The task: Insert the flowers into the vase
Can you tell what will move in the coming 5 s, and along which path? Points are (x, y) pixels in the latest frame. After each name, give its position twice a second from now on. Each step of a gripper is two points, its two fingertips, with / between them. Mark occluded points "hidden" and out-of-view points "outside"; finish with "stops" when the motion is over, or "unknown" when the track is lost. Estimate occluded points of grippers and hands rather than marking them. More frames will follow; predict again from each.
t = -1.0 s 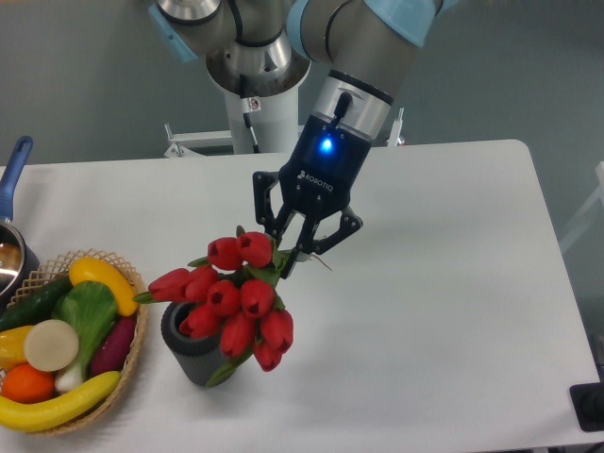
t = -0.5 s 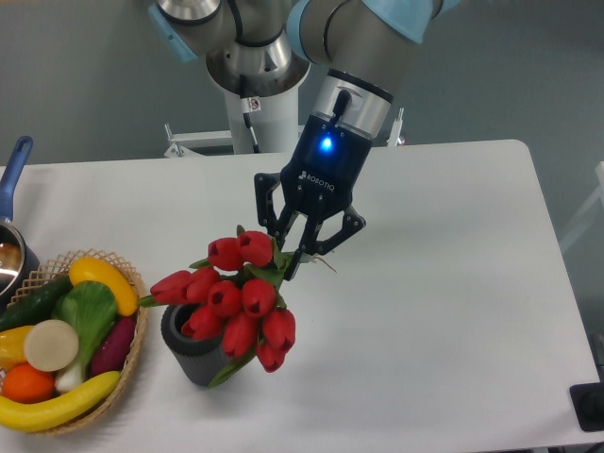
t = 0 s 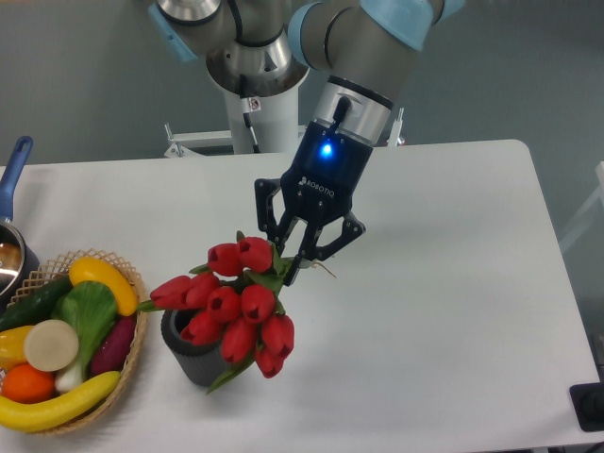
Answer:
red tulip bouquet: (237, 301) (193, 295) (127, 253) (97, 249) (88, 254) (96, 265) (108, 281) (123, 300) (138, 319) (141, 322) (145, 324)
gripper: (291, 285)/(269, 274) (255, 295)/(234, 282) (186, 275)/(170, 256) (134, 280)/(123, 260) (139, 288)/(128, 268) (143, 290)/(133, 270) (149, 301)/(139, 281) (172, 322)/(161, 302) (177, 332)/(166, 312) stops

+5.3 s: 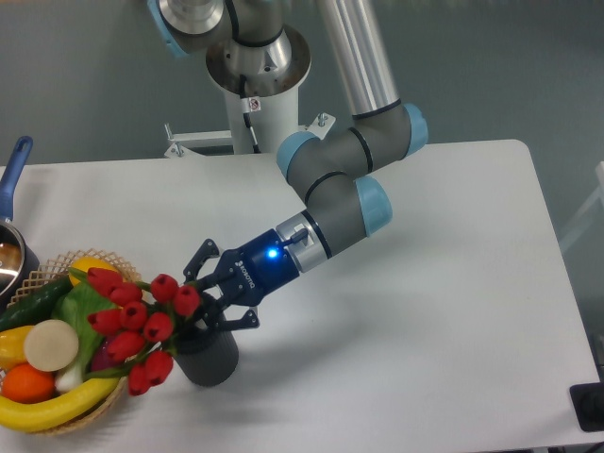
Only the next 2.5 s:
gripper: (179, 329)/(166, 306) (188, 337)/(169, 302) (226, 341)/(193, 288) (280, 308)/(237, 260) (385, 286)/(328, 257) (499, 229)/(428, 217)

